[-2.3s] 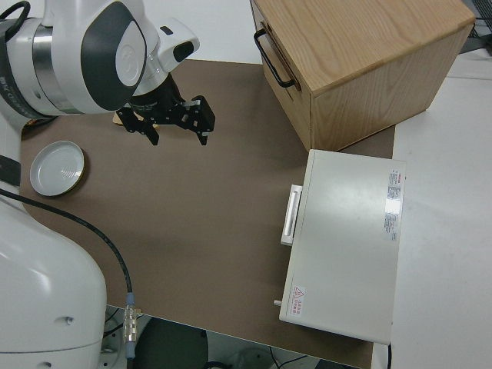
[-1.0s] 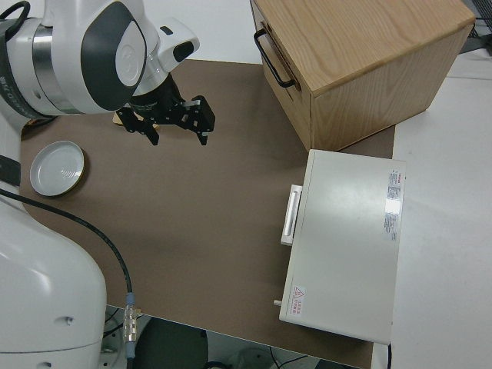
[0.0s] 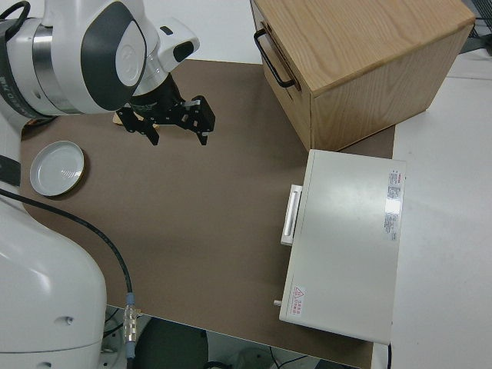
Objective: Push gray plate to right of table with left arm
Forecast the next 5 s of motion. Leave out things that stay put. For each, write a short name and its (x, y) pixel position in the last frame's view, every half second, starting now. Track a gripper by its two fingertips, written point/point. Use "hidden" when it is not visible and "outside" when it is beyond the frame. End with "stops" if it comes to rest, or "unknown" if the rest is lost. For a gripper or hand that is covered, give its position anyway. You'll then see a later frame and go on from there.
left gripper: outside outside outside outside (35, 172)/(18, 181) (40, 174)/(24, 184) (42, 175)/(29, 183) (42, 176)/(32, 182) (40, 175)/(33, 180) (39, 174)/(34, 177) (45, 175)/(42, 178)

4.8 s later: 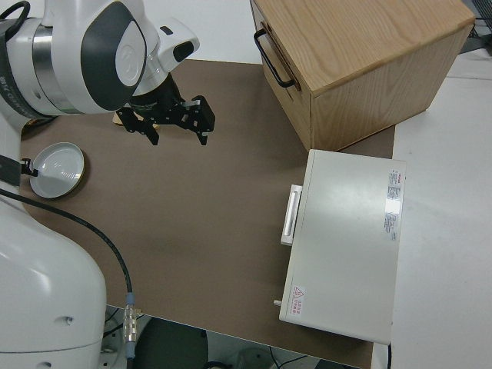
gray round plate: (57, 170) (76, 174) (94, 178) (114, 181) (138, 183) (163, 185) (172, 185) (178, 186) (184, 186) stops
left gripper: (38, 173)/(35, 176) (55, 177)/(52, 180) (73, 181)/(70, 184) (92, 185)/(89, 187) (115, 188)/(113, 190) (139, 192)/(137, 193) (150, 192)/(145, 196) (157, 193)/(150, 198) (164, 193)/(155, 200) (166, 189)/(146, 197) (159, 182)/(130, 190)

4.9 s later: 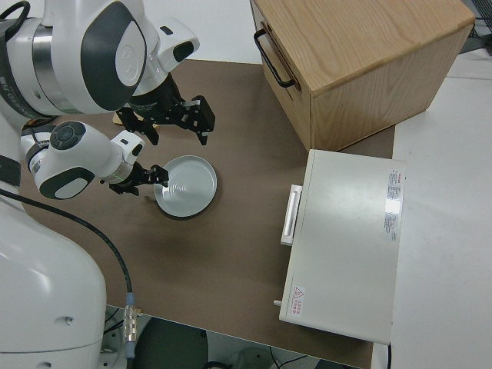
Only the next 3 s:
left gripper: (167, 185)/(138, 194) (136, 172)/(107, 179) (106, 159)/(76, 163) outside outside outside outside

